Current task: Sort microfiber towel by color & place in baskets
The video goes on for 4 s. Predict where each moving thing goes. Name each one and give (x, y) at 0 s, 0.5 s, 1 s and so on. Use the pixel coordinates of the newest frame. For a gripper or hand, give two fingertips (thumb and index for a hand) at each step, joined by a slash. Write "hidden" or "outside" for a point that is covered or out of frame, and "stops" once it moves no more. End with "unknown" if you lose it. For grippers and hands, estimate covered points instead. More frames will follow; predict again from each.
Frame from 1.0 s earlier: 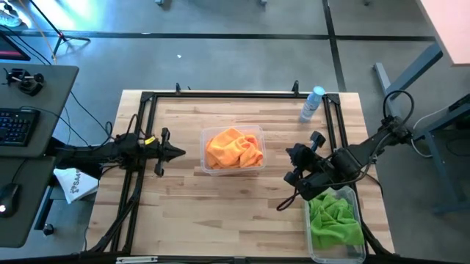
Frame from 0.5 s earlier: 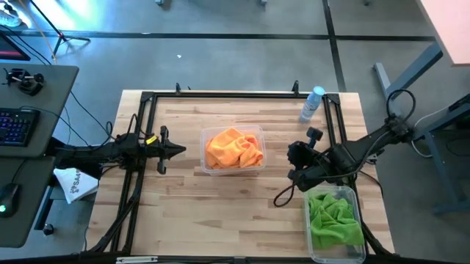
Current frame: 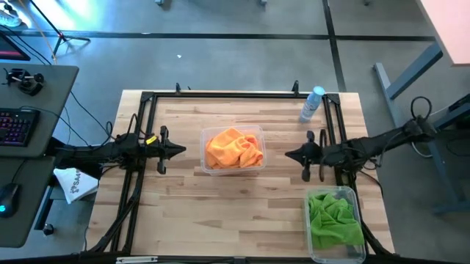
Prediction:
human hand: outside outside outside outside outside outside (0, 211)/(9, 199) (0, 198)/(11, 189) (1, 194)/(13, 189)
robot's right gripper: (284, 154)/(284, 154) (291, 156)/(291, 156) (297, 154)/(297, 154) (296, 145)/(296, 145) stops

